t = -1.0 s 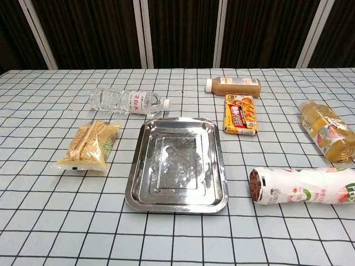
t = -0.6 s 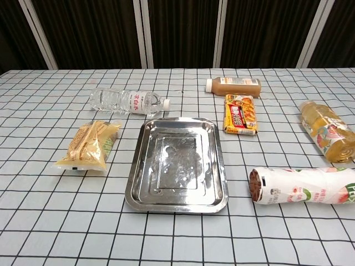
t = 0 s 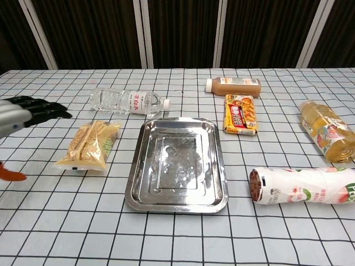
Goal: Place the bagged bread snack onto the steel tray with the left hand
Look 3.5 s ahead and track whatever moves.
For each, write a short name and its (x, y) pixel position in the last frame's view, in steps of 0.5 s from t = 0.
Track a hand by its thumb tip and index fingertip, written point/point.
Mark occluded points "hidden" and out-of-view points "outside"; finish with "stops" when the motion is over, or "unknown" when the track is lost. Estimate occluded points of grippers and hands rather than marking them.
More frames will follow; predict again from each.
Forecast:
yellow bagged bread snack: (90, 146) (100, 140) (101, 142) (97, 125) (142, 120) (188, 148) stops
left robot hand: (26, 178)/(72, 116) (71, 166)/(110, 117) (83, 157)/(106, 125) (81, 134)/(100, 105) (127, 126)/(150, 90) (173, 152)/(209, 96) (166, 162)/(205, 98) outside

